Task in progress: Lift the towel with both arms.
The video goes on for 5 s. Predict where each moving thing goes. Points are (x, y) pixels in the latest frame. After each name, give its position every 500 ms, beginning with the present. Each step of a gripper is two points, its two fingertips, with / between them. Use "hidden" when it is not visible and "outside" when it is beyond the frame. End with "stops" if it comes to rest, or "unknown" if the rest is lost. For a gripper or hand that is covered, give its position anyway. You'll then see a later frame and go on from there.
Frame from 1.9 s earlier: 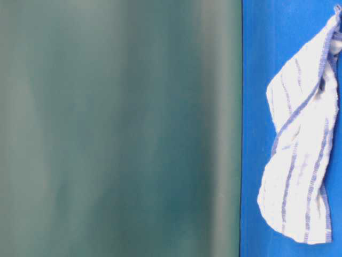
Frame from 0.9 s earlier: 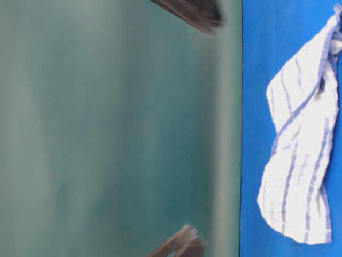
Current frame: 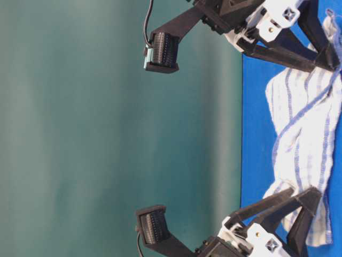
white towel with blue stripes: (305, 141) (299, 142) (176, 131) (56, 121) (39, 120) (263, 131) (315, 134) (315, 134) (315, 134) (315, 137) (287, 142)
left gripper: (292, 191)/(317, 193) (286, 198)/(290, 199) (149, 198)/(152, 200) (16, 197)/(19, 201) (0, 197)/(0, 200) (0, 196)/(3, 202) (91, 204)/(97, 210) (230, 225)/(252, 243) (319, 234)/(341, 256) (337, 243)/(341, 253) (274, 242)/(276, 247)
right gripper: (312, 67)/(335, 66) (299, 66)/(303, 64) (163, 69)/(167, 67) (29, 71)/(32, 68) (7, 67)/(10, 64) (3, 68)/(16, 68) (96, 64)/(104, 57) (227, 79)/(243, 72) (324, 91)/(341, 85) (338, 98)/(341, 95) (278, 101)/(279, 97)

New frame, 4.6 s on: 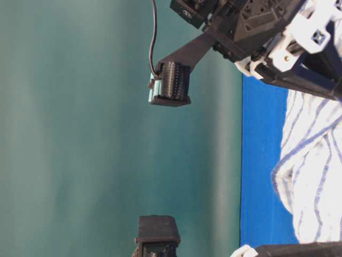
white towel with blue stripes: (315, 138) (277, 143) (240, 149) (91, 158) (65, 158) (148, 144) (233, 129) (302, 117) (302, 117) (302, 117) (295, 121)
left gripper: (341, 246)/(341, 252) (253, 240)/(255, 245) (164, 235)/(167, 239) (2, 246)/(2, 250) outside outside outside (147, 177)/(156, 182) (257, 170)/(280, 175) (321, 173)/(341, 183) (316, 178)/(322, 182)
right gripper: (341, 100)/(341, 97) (257, 101)/(259, 97) (173, 102)/(176, 98) (14, 99)/(17, 95) outside outside outside (156, 50)/(165, 45) (267, 39)/(282, 36) (317, 43)/(335, 41) (301, 52)/(306, 49)

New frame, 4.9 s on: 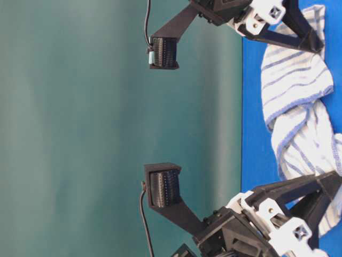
white towel with blue stripes: (304, 119) (249, 134) (194, 150) (137, 157) (79, 159) (256, 155) (303, 154) (305, 154) (305, 154) (305, 155) (304, 158)
left gripper: (334, 175)/(340, 179) (229, 193)/(234, 197) (124, 211)/(129, 215) outside outside outside (74, 230)/(82, 234) (168, 233)/(182, 245) (268, 234)/(291, 252) (321, 235)/(341, 248) (326, 238)/(333, 243)
right gripper: (316, 51)/(321, 48) (226, 56)/(230, 53) (135, 61)/(140, 58) (67, 65)/(71, 61) (12, 68)/(16, 64) (3, 69)/(9, 66) (55, 69)/(63, 66) (157, 83)/(163, 80) (258, 94)/(270, 92) (313, 97)/(328, 96) (310, 98)/(314, 95)

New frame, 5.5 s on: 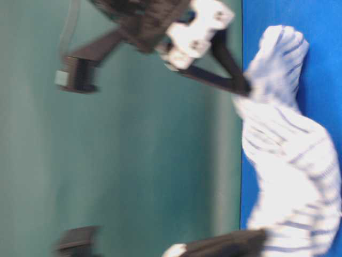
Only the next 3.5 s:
white towel with blue stripes: (287, 152) (152, 140) (60, 126) (141, 134) (223, 142) (305, 151) stops
left gripper: (262, 233)/(266, 237) (84, 243)/(87, 247) outside outside outside (27, 249)/(36, 253) outside outside
right gripper: (246, 94)/(250, 90) (99, 88)/(103, 85) outside outside outside (28, 72)/(38, 68) (146, 93)/(154, 89) (265, 114)/(273, 111)

